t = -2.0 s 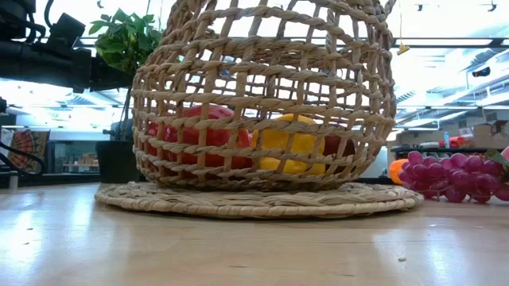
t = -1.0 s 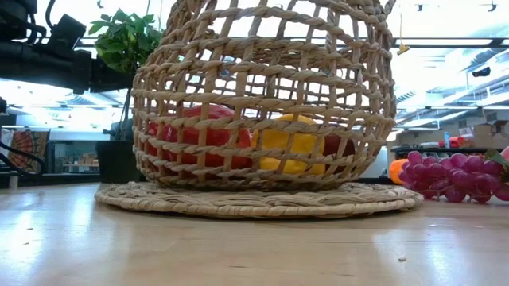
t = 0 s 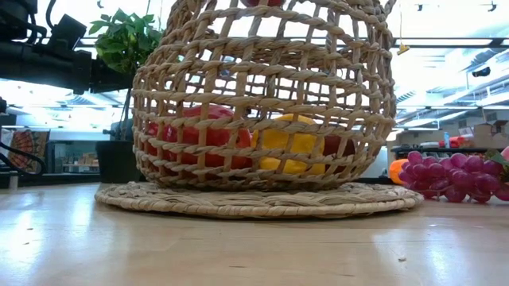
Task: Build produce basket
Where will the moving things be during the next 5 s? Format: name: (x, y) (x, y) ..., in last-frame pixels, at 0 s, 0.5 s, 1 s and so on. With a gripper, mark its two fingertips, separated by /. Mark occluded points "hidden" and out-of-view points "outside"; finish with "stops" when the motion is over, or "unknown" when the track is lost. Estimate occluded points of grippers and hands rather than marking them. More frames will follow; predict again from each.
dark red apple: (262, 1) (270, 33) (272, 71) (275, 108) hidden hidden (258, 141) stops
robot's right gripper: outside (247, 18)/(262, 54) (237, 80)/(264, 94) (241, 116)/(266, 127) (250, 123)/(268, 134) (248, 70)/(271, 94) outside outside/(312, 5) (374, 25)/(391, 45) (449, 33)/(457, 61) outside

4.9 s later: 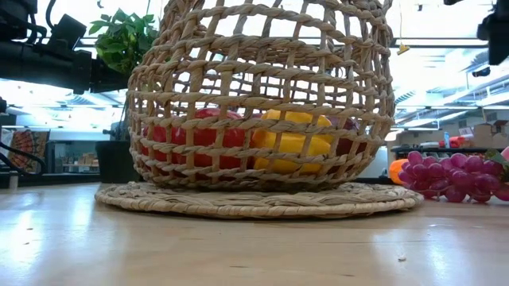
red tomato: (507, 164) (507, 164) (507, 164) (507, 164) (507, 164) (507, 163) (507, 102) hidden hidden hidden hidden
robot's right gripper: outside/(498, 64) outside outside outside/(507, 140) outside outside outside outside outside outside outside

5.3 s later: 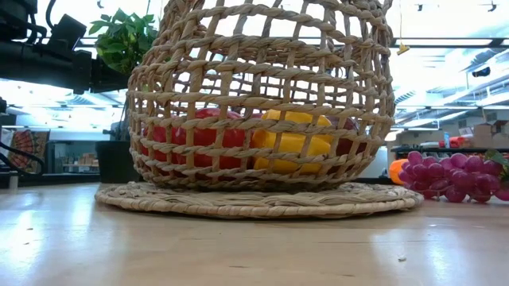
red tomato: hidden hidden (251, 14) (294, 75) (299, 90) (294, 105) (291, 110) stops
yellow bell pepper: (292, 142) (292, 142) (292, 142) (292, 142) (285, 142) (273, 142) stops
robot's right gripper: outside outside (243, 17)/(251, 34) (302, 80)/(303, 98) (302, 104)/(301, 120) (293, 48)/(296, 77) outside outside/(345, 9) (327, 60)/(350, 76) (349, 109)/(377, 114) (361, 146)/(389, 146)

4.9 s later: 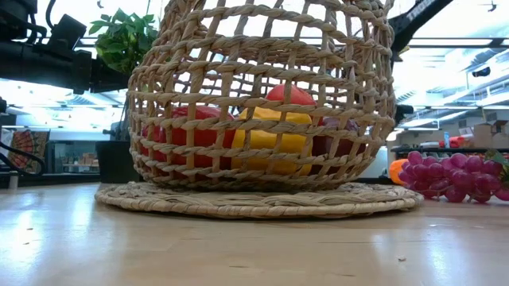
orange fruit: (403, 172) (403, 172) (403, 172) (403, 172) (403, 172) (401, 172) (401, 172) (407, 172) (416, 172) (434, 174) (432, 175)
robot's right gripper: (357, 140)/(384, 141) (366, 153)/(394, 151) (381, 150)/(398, 140) (388, 155)/(396, 145) (397, 165)/(404, 155) (397, 163)/(403, 153) (390, 168)/(404, 159) (354, 142)/(372, 143) (335, 133)/(355, 136) (371, 131)/(398, 134) (397, 141)/(429, 137)

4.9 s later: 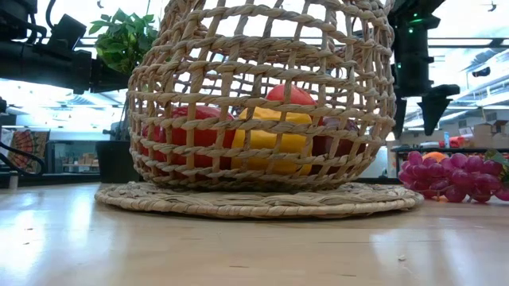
orange fruit: (433, 175) (427, 175) (427, 175) (427, 175) (427, 175) (417, 175) hidden hidden hidden hidden hidden
robot's right gripper: (398, 139)/(428, 137) (395, 155)/(429, 150) (393, 148)/(428, 143) (410, 157)/(449, 154) (406, 169)/(444, 170) (401, 173)/(433, 174) (342, 146)/(364, 161) (310, 38)/(307, 67) outside/(305, 2) outside outside

